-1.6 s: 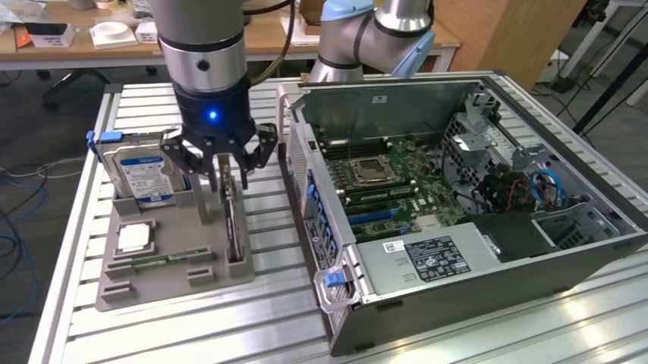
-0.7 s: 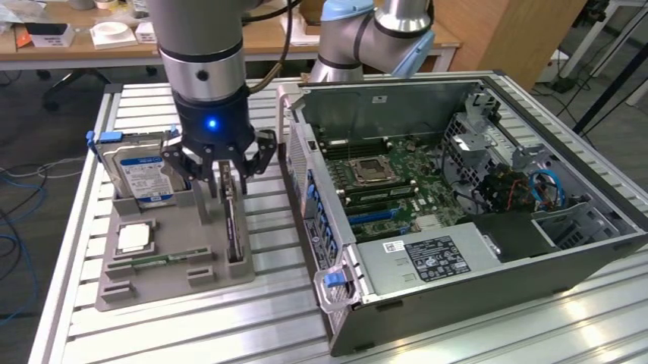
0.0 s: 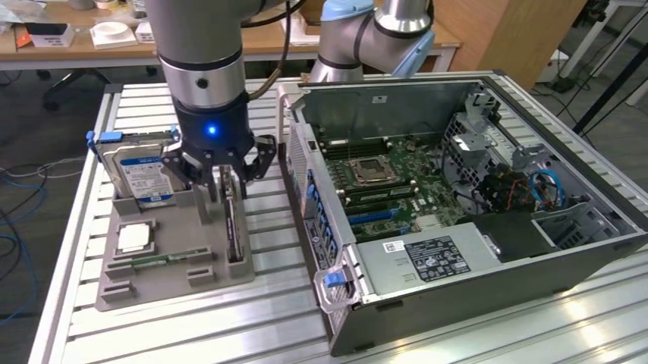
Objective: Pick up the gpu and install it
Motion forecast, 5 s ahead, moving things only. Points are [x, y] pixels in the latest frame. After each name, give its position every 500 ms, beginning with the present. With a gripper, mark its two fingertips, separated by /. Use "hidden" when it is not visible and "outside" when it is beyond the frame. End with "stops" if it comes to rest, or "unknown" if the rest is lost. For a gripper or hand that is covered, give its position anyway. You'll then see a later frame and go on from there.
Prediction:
gripper: [242, 196]/[215, 198] [243, 199]/[216, 201] [243, 202]/[216, 205] [243, 205]/[217, 208] [243, 208]/[217, 210] [244, 210]/[217, 213] [244, 212]/[218, 215] [243, 214]/[217, 217] stops

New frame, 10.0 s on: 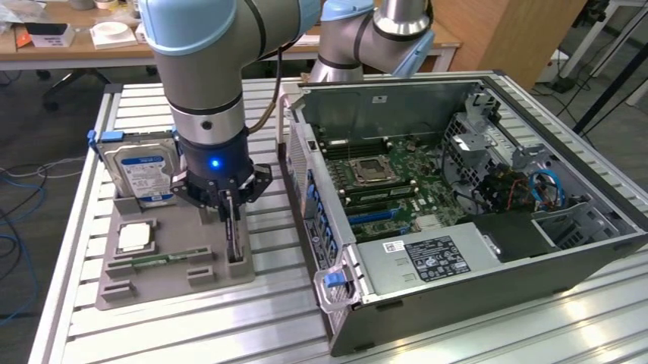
graphics card: [232, 216] [231, 216] [231, 214] [230, 211] [227, 206] [225, 199] [222, 194] [220, 188] [217, 179] [215, 172] [214, 166]
gripper: [235, 218]/[224, 219] [235, 218]/[224, 219] [235, 216]/[224, 217] [234, 213]/[223, 214] [233, 207]/[221, 208] [230, 199]/[218, 200] [228, 194]/[216, 195] [226, 187]/[214, 188] [224, 178]/[212, 179] [222, 169]/[209, 171] [221, 163]/[208, 164]

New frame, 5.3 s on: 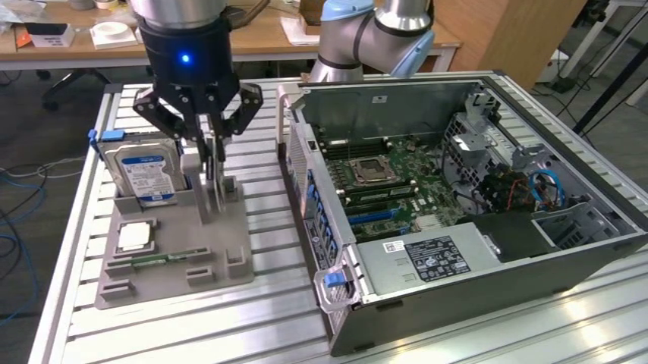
graphics card: [213, 161] [210, 154] [209, 145] [207, 137] [207, 132] [207, 132] [209, 132] [214, 132] [219, 131] [227, 131] [234, 130]
gripper: [220, 158]/[207, 159] [218, 151]/[205, 152] [217, 141]/[203, 142] [215, 131]/[201, 132] [214, 126]/[200, 127] [214, 126]/[199, 127] [215, 126]/[201, 127] [220, 125]/[206, 126] [226, 125]/[211, 126] [232, 124]/[218, 125] [240, 124]/[226, 124]

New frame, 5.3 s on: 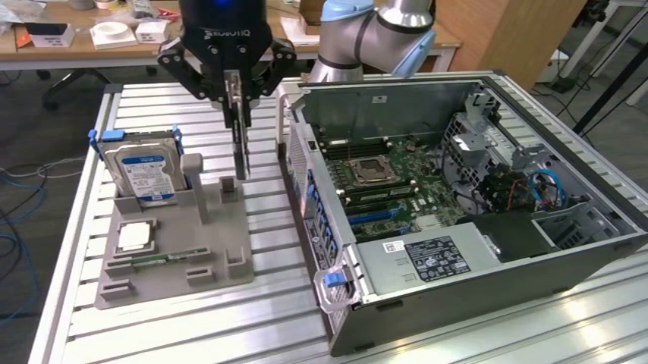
graphics card: [239, 129] [245, 129] [252, 128] [259, 127] [267, 127] [274, 126] [282, 126] [290, 125] [297, 125] [307, 124] [316, 123]
gripper: [244, 123]/[230, 124] [251, 123]/[237, 123] [257, 122]/[243, 123] [264, 121]/[250, 122] [271, 121]/[257, 122] [278, 120]/[265, 121] [285, 120]/[272, 120] [294, 119]/[280, 120] [300, 117]/[287, 118] [310, 116]/[298, 117] [321, 115]/[308, 116]

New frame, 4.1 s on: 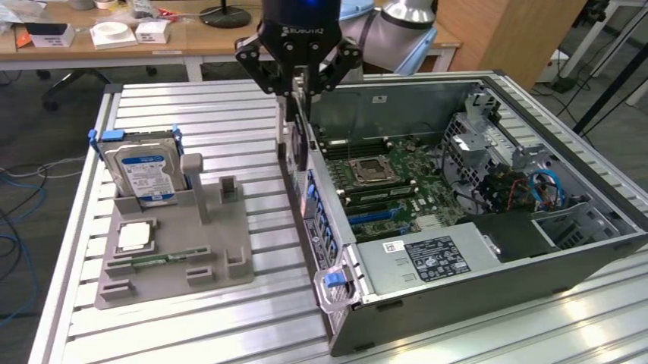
graphics card: [299, 124] [309, 124] [318, 123] [328, 122] [338, 121] [348, 121] [356, 120] [365, 119] [373, 118] [380, 118] [387, 117]
gripper: [302, 117]/[289, 118] [313, 116]/[300, 117] [323, 115]/[310, 116] [332, 114]/[320, 115] [341, 114]/[329, 114] [349, 113]/[337, 114] [357, 112]/[345, 113] [365, 112]/[354, 112] [373, 111]/[362, 111] [381, 110]/[370, 111] [389, 110]/[377, 110]

